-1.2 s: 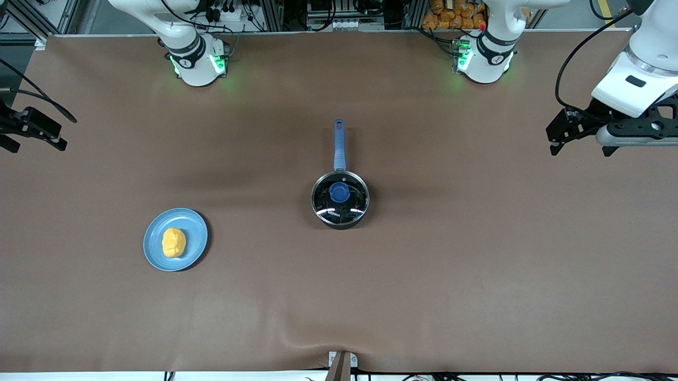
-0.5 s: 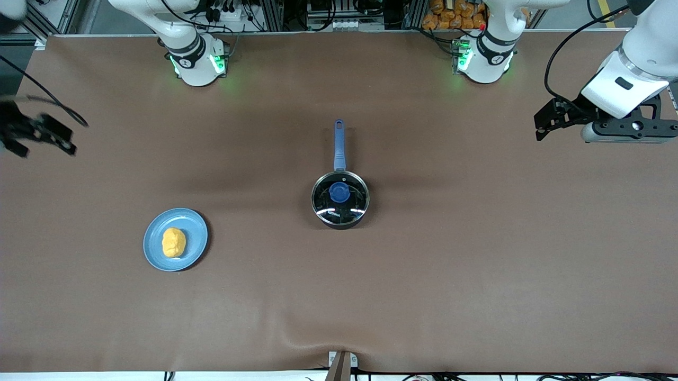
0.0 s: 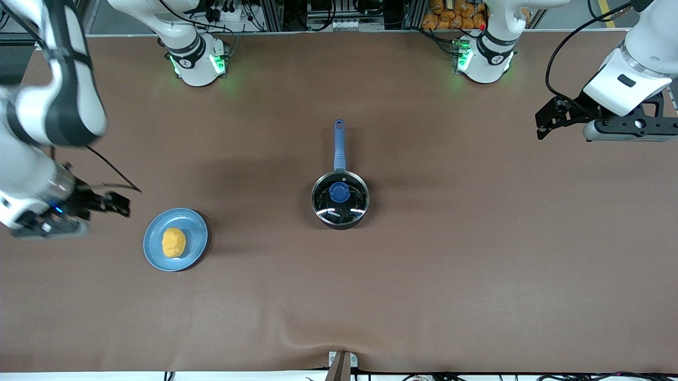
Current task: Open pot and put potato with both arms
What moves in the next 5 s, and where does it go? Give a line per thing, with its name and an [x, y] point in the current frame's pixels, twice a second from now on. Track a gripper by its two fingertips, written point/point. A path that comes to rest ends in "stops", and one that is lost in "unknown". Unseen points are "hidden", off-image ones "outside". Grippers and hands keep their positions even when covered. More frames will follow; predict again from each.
yellow potato: [174, 242] [174, 242] [174, 242] [174, 242] [173, 244] [173, 247] [179, 251] [195, 248] [218, 241] [239, 234] [264, 224]
glass lid with blue knob: [340, 198] [340, 198] [340, 198] [340, 198] [340, 198] [340, 198] [340, 198] [340, 198] [342, 198] [354, 195] [374, 194]
robot's left gripper: [540, 137]/[585, 138] [526, 136]/[570, 140] [448, 144]/[489, 150] [377, 178]/[414, 180] [341, 193]/[375, 192] [327, 195]/[359, 195] [325, 197]/[356, 197] [325, 199]/[355, 200] [327, 199]/[349, 200] [330, 201]/[347, 201] [355, 194]/[374, 195]
robot's right gripper: [91, 217]/[127, 214] [129, 242]/[161, 240] [150, 252]/[179, 250] [157, 249]/[184, 248] [165, 246]/[180, 247] [168, 251]/[183, 252] [174, 256]/[189, 256] [189, 255]/[204, 254] [211, 247]/[227, 248] [232, 240]/[248, 241] [257, 230]/[272, 232]

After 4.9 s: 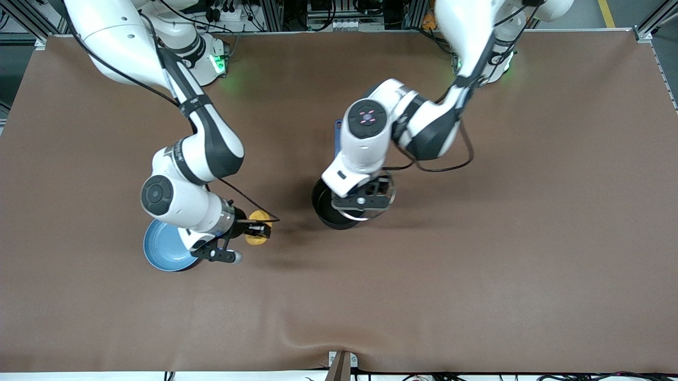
yellow potato: [257, 228] [301, 206] hidden hidden hidden hidden hidden hidden [342, 199] stops
glass lid with blue knob: [364, 194] [427, 199] [473, 194] [471, 195] [468, 197] stops
robot's left gripper: [348, 194]/[366, 195] [414, 199]/[433, 201] [463, 197]/[480, 200] [468, 200]/[484, 202] [463, 198]/[478, 199] [458, 200]/[486, 203] [476, 187]/[509, 193] [511, 170]/[553, 177] [524, 166]/[569, 172] [526, 169]/[571, 172] [533, 170]/[578, 173]
robot's right gripper: [252, 232]/[268, 234] [294, 211]/[311, 212] [324, 199]/[341, 199] [329, 202]/[345, 203] [335, 202]/[350, 202] [335, 204]/[350, 204] [330, 207]/[357, 207] [319, 209]/[349, 211] [250, 224]/[285, 227] [155, 231]/[194, 237] [74, 213]/[112, 218]

